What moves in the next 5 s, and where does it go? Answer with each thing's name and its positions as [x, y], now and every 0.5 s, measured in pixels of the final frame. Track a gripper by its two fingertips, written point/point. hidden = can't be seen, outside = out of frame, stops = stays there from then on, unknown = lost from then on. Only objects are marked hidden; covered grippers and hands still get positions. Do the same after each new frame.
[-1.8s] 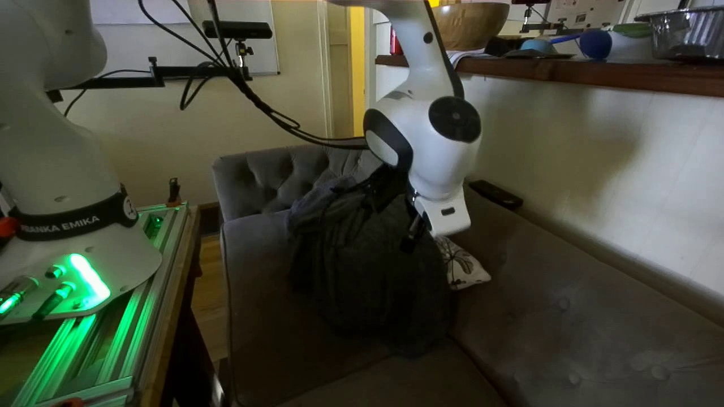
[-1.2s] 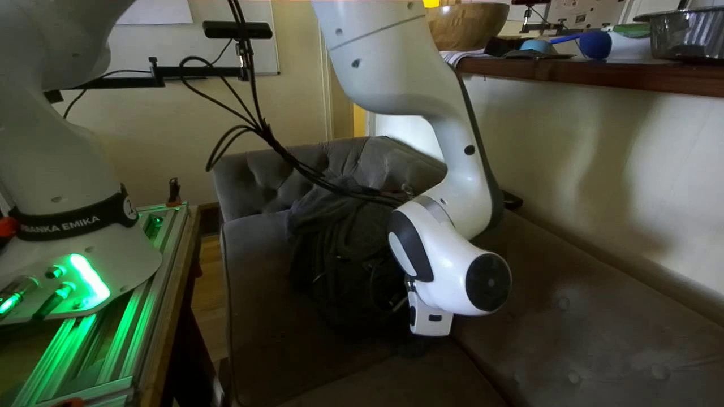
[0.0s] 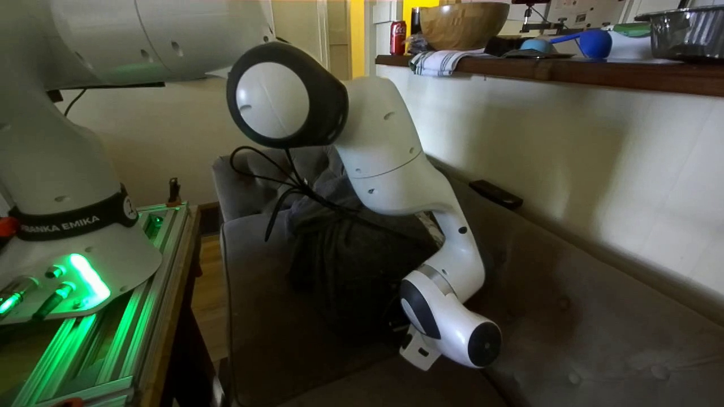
gripper: [382, 316]/[411, 308] [377, 308]/[397, 302] [385, 303]/[389, 302] [392, 302]/[394, 302] [408, 338]/[410, 337] [433, 353]/[435, 352] [385, 293]/[395, 290] [383, 302]/[412, 293] [377, 324]/[411, 315] [375, 322]/[406, 313] [376, 313]/[394, 307]

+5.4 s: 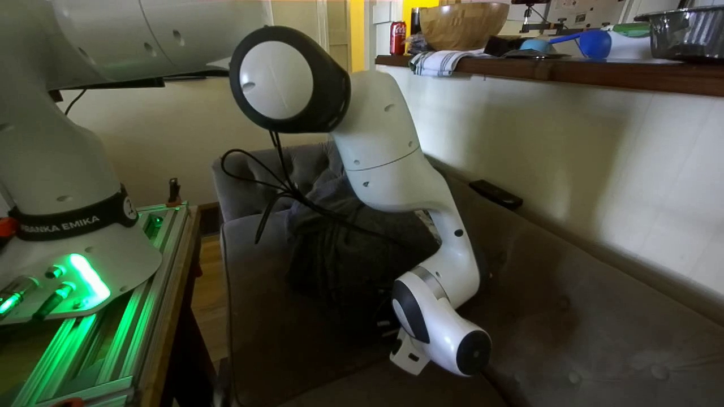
gripper: [382, 312]/[388, 310] [387, 317]/[388, 316] [389, 322]/[391, 322] [390, 323]/[392, 322] [392, 327]/[393, 327] [400, 363]/[402, 363] [408, 401]/[410, 401] [389, 373]/[410, 376] [384, 344]/[419, 345] [385, 333]/[418, 334] [392, 341]/[425, 342]

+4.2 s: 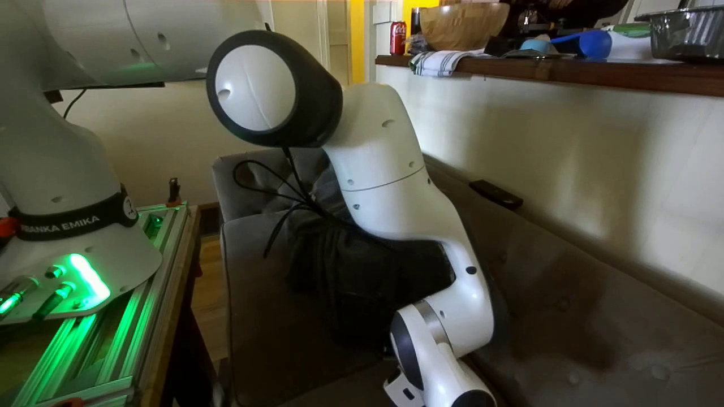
dark grey cloth: [372, 269] [372, 269] [372, 269] [372, 269] [372, 269] [373, 271] [374, 278] [374, 283] [372, 282] [364, 282] [357, 283]
gripper: [383, 336]/[418, 337] [388, 337]/[421, 339] [390, 340]/[421, 341] [394, 342]/[407, 343] [400, 344]/[401, 344] [406, 368]/[407, 368] [410, 384]/[412, 384] [409, 379]/[411, 380] [385, 394]/[387, 394] [369, 387]/[371, 387] [359, 378]/[361, 378]

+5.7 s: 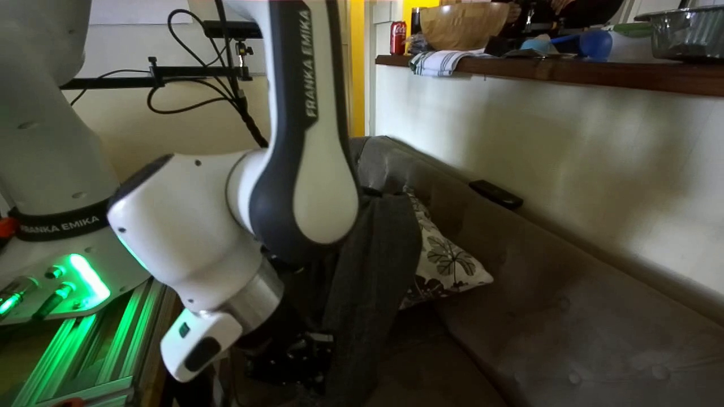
dark grey cloth: [351, 282] [346, 277] [349, 269] [353, 263] [356, 239] [354, 216] [331, 199] [330, 199] [330, 201] stops
gripper: [319, 388]/[321, 387] [317, 382]/[320, 380] [374, 306]/[377, 303] [382, 291]/[383, 289] [403, 195]/[403, 193] [364, 130]/[364, 129] [317, 99]/[317, 98] [320, 99]/[320, 98] [317, 96]/[316, 95] [317, 114]/[316, 114] [322, 114]/[321, 114]

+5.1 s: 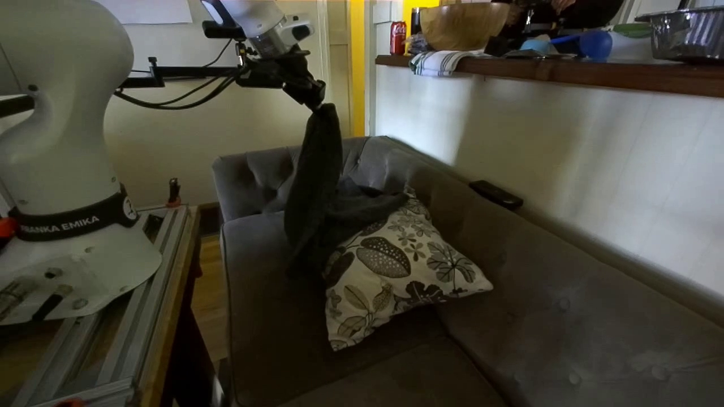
dark grey cloth: [330, 206] [336, 196] [344, 180] [344, 173] [342, 173] [343, 168] [344, 154] [339, 143] [337, 146] [337, 161] [333, 203]
gripper: [323, 115]/[322, 115] [341, 98]/[340, 98] [363, 63]/[362, 63] [352, 55]/[351, 56] [349, 55]/[348, 55] [350, 55]/[349, 55] [352, 28]/[351, 29] [337, 0]/[336, 1] outside [350, 10]/[327, 24] [348, 26]/[321, 35]

